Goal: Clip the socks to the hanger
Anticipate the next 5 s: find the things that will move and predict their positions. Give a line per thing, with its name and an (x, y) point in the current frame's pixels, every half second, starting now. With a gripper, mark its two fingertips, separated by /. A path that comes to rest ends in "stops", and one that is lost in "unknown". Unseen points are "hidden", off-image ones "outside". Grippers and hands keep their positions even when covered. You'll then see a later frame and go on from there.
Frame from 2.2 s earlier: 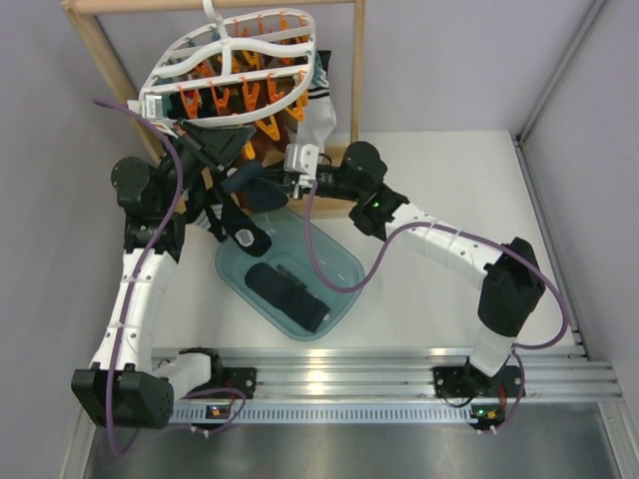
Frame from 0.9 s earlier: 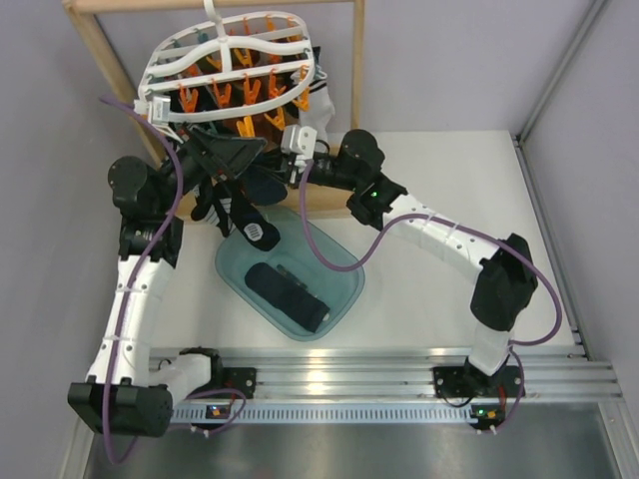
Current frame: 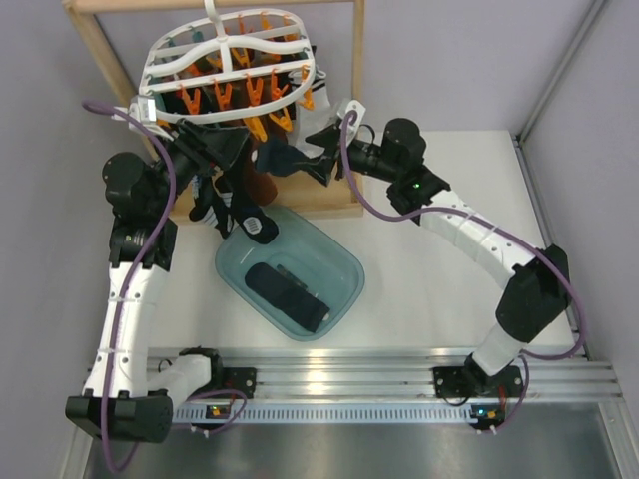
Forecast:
navy sock: (278, 158) (259, 171) (259, 171) (249, 177) (243, 172) (235, 173) (234, 167) (235, 155) (233, 157) (214, 185) (223, 173)
robot's left gripper: (227, 132)/(245, 128) (225, 133)/(244, 128) (223, 133)/(242, 128) (221, 137)/(238, 135) (201, 143)/(221, 142) (228, 135)/(242, 133) (225, 124)/(239, 121) (229, 122)/(243, 119) (237, 120)/(246, 116) (242, 117)/(242, 116) (242, 119)/(243, 118)
robot's right gripper: (295, 162)/(306, 140) (278, 143)/(286, 121) (265, 134)/(266, 129) (247, 137)/(250, 131) (247, 142)/(251, 137) (243, 136)/(246, 130) (238, 139)/(241, 133) (237, 139)/(240, 133) (238, 137)/(241, 131) (237, 139)/(243, 130) (252, 215)/(263, 180)

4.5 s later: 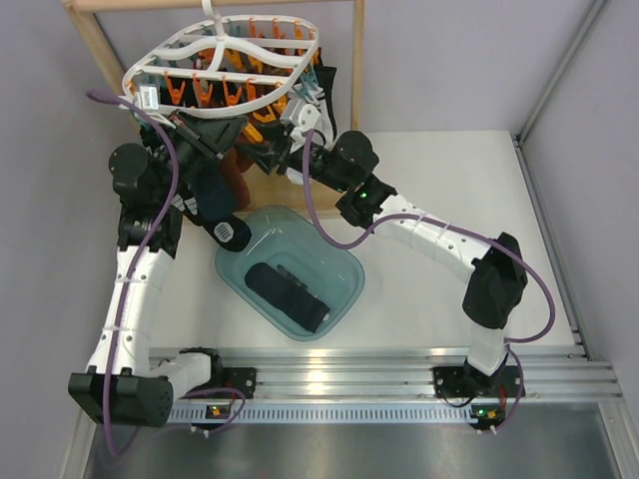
navy sock: (213, 187) (224, 172) stops
dark navy sock: (287, 296) (287, 296) (287, 296) (287, 296) (287, 297) (283, 294) (276, 267) (271, 231) (266, 186) (266, 175) (263, 178)
robot's right gripper: (235, 144)/(243, 129) (255, 220)/(264, 186) (287, 291)/(287, 275) (319, 315)/(307, 306) (325, 322)/(312, 318) (312, 318)/(310, 318) (285, 279)/(284, 278) (270, 197)/(271, 197) (266, 158)/(266, 158) (263, 148)/(264, 147) (259, 153)/(259, 153)

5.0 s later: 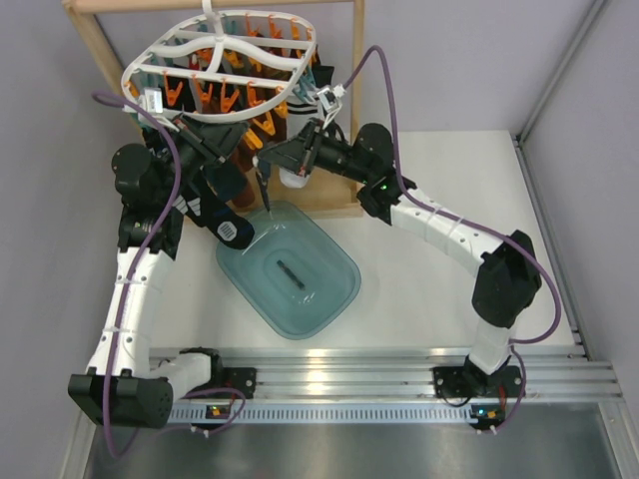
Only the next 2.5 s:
dark navy sock: (263, 179) (258, 180) (258, 177) (256, 177) (250, 178) (259, 178)
robot's left gripper: (242, 123)/(244, 122) (242, 123)/(244, 122) (240, 123)/(245, 121) (226, 131)/(248, 123) (210, 180)/(243, 180) (198, 233)/(235, 238)
robot's right gripper: (259, 154)/(259, 153) (254, 155)/(254, 155) (252, 153)/(252, 153) (252, 151)/(252, 151) (276, 174)/(291, 159) (352, 220)/(375, 197)

